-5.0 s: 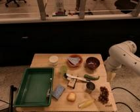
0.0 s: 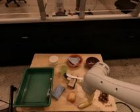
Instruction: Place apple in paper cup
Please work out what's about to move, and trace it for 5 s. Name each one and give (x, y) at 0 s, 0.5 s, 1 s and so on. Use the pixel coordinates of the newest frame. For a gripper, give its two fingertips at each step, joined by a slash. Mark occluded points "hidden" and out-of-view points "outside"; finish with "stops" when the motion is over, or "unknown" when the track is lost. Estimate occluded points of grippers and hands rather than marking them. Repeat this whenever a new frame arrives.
robot's right gripper: (88, 103)/(77, 85) (86, 104)/(75, 87) (84, 104)/(74, 88) (82, 104)/(72, 88) (80, 104)/(71, 87) (78, 103)/(70, 86) (76, 102)/(68, 86) (74, 100)/(68, 85) (74, 102)/(68, 86) (74, 103)/(67, 87) (72, 102)/(67, 91)

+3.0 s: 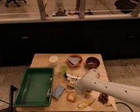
red-yellow apple: (72, 97) (71, 97) (70, 95) (70, 96) (69, 96) (68, 92) (68, 89) (67, 85) (66, 82) (65, 78) (64, 75)
robot's right gripper: (76, 102)/(68, 86) (74, 100)/(68, 85) (74, 102)/(68, 86) (74, 103)/(67, 87) (72, 102)/(67, 91) (70, 97)/(69, 95) (71, 94)/(70, 93) (71, 91)/(70, 90) (71, 87)/(70, 86) (66, 82)/(66, 81) (64, 76)/(63, 75)

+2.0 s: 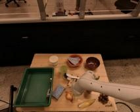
red-yellow apple: (69, 96) (68, 92) (68, 89) (67, 85) (66, 82) (65, 78) (64, 75) (63, 72) (62, 68) (61, 65) (61, 61)
robot's right gripper: (72, 102)/(67, 91) (70, 97)/(69, 95) (71, 94)/(70, 93) (71, 91)/(70, 90) (71, 87)/(70, 86) (66, 82)/(66, 81) (64, 76)/(63, 75) (62, 73)/(61, 72) (61, 68)/(61, 67) (60, 63)/(60, 63) (59, 61)/(58, 60)

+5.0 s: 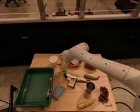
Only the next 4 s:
red-yellow apple: (61, 61) (60, 60) (59, 60) (59, 59) (58, 58) (58, 57) (57, 56) (56, 55) (56, 54)
robot's right gripper: (59, 61)/(58, 60) (57, 60)/(57, 59) (56, 58)/(56, 57) (56, 57)/(55, 56) (55, 55)/(55, 54) (55, 54)/(55, 53) (55, 53)/(55, 52) (55, 53)/(55, 52) (54, 54)/(54, 53)

